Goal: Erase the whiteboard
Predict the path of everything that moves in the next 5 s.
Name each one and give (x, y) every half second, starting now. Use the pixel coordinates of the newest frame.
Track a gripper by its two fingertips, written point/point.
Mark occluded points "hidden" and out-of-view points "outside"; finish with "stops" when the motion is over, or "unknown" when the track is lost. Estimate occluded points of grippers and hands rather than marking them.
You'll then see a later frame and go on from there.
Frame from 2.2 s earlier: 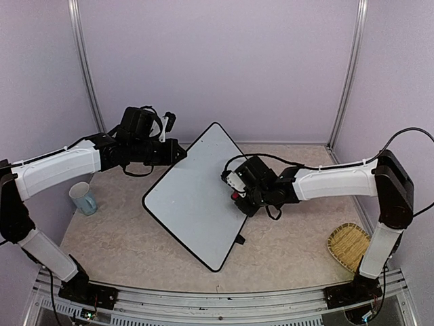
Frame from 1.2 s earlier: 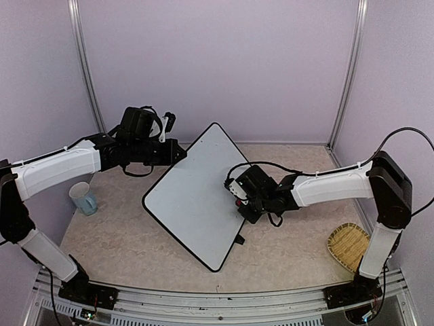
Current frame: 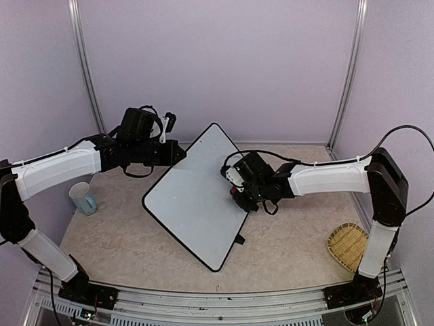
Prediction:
red and black eraser: (238, 196) (240, 198) (242, 200) (238, 196) (227, 186) (237, 199) (245, 208) (240, 199) (236, 190) (242, 196) (248, 203)
robot's right gripper: (238, 198)/(242, 193) (245, 206)/(249, 202) (241, 206)/(245, 202) (237, 203)/(241, 199) (223, 188)/(227, 184) (233, 201)/(237, 197) (243, 213)/(246, 209) (238, 200)/(241, 195) (236, 191)/(239, 187) (246, 206)/(250, 201) (247, 207)/(250, 203)

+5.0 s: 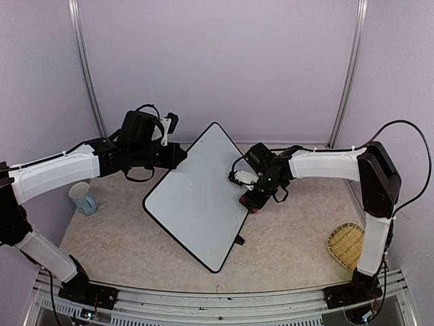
red and black eraser: (249, 204) (244, 193) (246, 199) (247, 204) (240, 192) (239, 185) (251, 197) (250, 194) (249, 191) (250, 191) (255, 199)
robot's right gripper: (247, 207)/(250, 202) (242, 196)/(246, 192) (240, 196)/(244, 192) (246, 209)/(250, 204) (234, 188)/(238, 184) (236, 187)/(240, 182) (250, 201)/(254, 196) (250, 198)/(254, 194) (239, 180)/(243, 176) (250, 196)/(253, 191) (257, 201)/(260, 196)

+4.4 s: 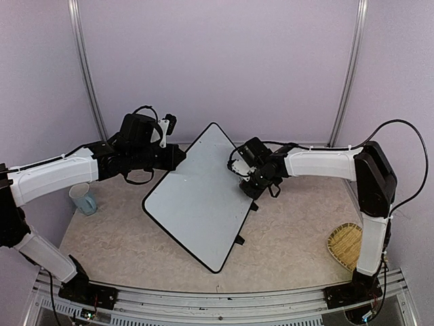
red and black eraser: (249, 189) (254, 197) (255, 198) (242, 180) (245, 185) (249, 188) (252, 191) (246, 180) (249, 186) (254, 197) (248, 185)
robot's right gripper: (247, 192)/(251, 187) (256, 201)/(259, 196) (255, 199)/(259, 195) (240, 182)/(244, 177) (244, 186)/(247, 182) (253, 198)/(257, 193) (254, 197)/(257, 192) (244, 182)/(248, 177) (245, 185)/(249, 181) (254, 199)/(258, 194) (251, 193)/(254, 188)

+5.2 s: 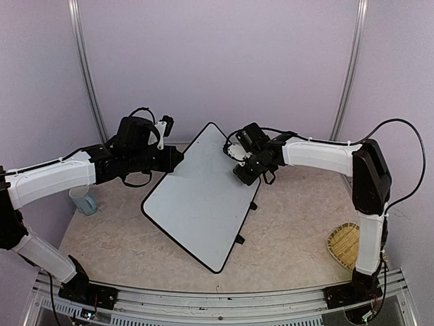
red and black eraser: (243, 175) (247, 185) (248, 186) (248, 182) (254, 185) (260, 191) (256, 183) (254, 186) (243, 195) (238, 204) (232, 209)
robot's right gripper: (241, 178)/(245, 173) (243, 186)/(247, 182) (248, 194)/(251, 190) (245, 184)/(248, 180) (255, 189)/(259, 185) (258, 194)/(262, 190) (251, 181)/(255, 177) (253, 189)/(257, 185) (241, 197)/(245, 193) (236, 207)/(240, 204) (230, 212)/(233, 209)

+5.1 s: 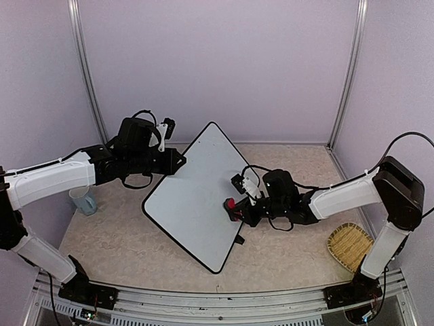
red and black eraser: (231, 210) (229, 211) (234, 208) (230, 213) (224, 225) (217, 239) (207, 254) (211, 249) (250, 206) (280, 202) (282, 211)
robot's left gripper: (181, 160)/(185, 160) (180, 160)/(183, 160) (180, 160)/(184, 160) (179, 160)/(183, 160) (178, 160)/(181, 160) (177, 159)/(181, 159) (180, 158)/(183, 159) (179, 160)/(183, 160) (175, 161)/(185, 162) (177, 157)/(190, 158) (168, 150)/(191, 152)
robot's right gripper: (229, 213)/(233, 209) (228, 213)/(231, 209) (233, 210)/(237, 206) (230, 215)/(234, 210) (224, 225)/(228, 220) (216, 243)/(220, 237) (206, 259)/(209, 253) (207, 259)/(210, 252) (249, 205)/(257, 200) (280, 201)/(288, 199) (282, 213)/(291, 211)

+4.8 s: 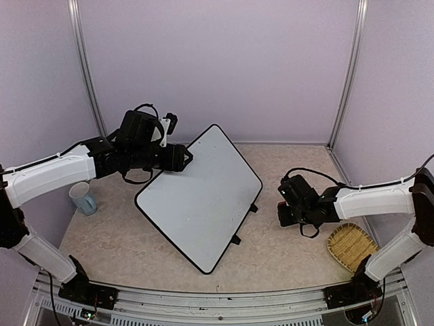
black-framed whiteboard: (204, 197) (204, 197) (204, 197) (204, 197) (204, 197) (203, 196) (200, 191) (204, 179) (213, 170) (219, 163) (222, 160)
robot's left gripper: (173, 155)/(191, 157) (160, 139)/(185, 140) (136, 140)/(162, 138) (124, 156)/(148, 152) (120, 163)/(143, 158) (120, 166)/(143, 161) (121, 171)/(144, 166) (118, 172)/(140, 166) (115, 175)/(137, 168) (116, 178)/(138, 171) (118, 182)/(140, 176)
robot's right gripper: (281, 212)/(290, 210) (280, 214)/(294, 212) (266, 207)/(281, 202) (256, 208)/(268, 199) (252, 213)/(262, 205) (251, 210)/(256, 206) (249, 211)/(253, 209) (250, 212)/(254, 211) (249, 210)/(253, 210) (249, 205)/(253, 205) (241, 204)/(257, 205)

